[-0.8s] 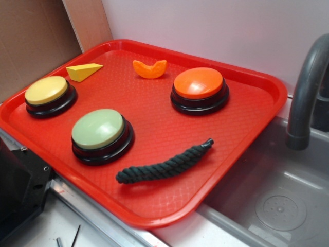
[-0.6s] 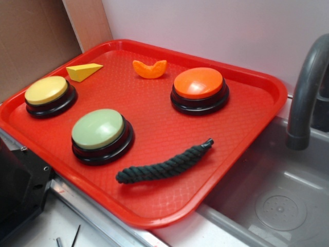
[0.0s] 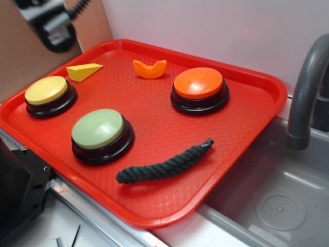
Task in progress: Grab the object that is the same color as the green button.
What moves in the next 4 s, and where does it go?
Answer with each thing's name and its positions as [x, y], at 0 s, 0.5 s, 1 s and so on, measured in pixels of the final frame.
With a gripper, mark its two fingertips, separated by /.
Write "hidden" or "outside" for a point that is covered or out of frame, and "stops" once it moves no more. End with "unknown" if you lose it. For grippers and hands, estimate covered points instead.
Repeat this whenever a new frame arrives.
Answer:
dark green rope: [166, 168] [166, 168] [166, 168] [166, 168] [166, 168] [166, 169] [167, 170] [147, 95] [135, 50]
robot's right gripper: [46, 36]/[68, 60] [92, 113]/[109, 145] [147, 142]/[163, 176] [156, 158]/[169, 194] [166, 171]/[176, 208] [163, 182]/[169, 203] [161, 187]/[165, 201] [169, 122]/[174, 134] [148, 37]/[154, 48]

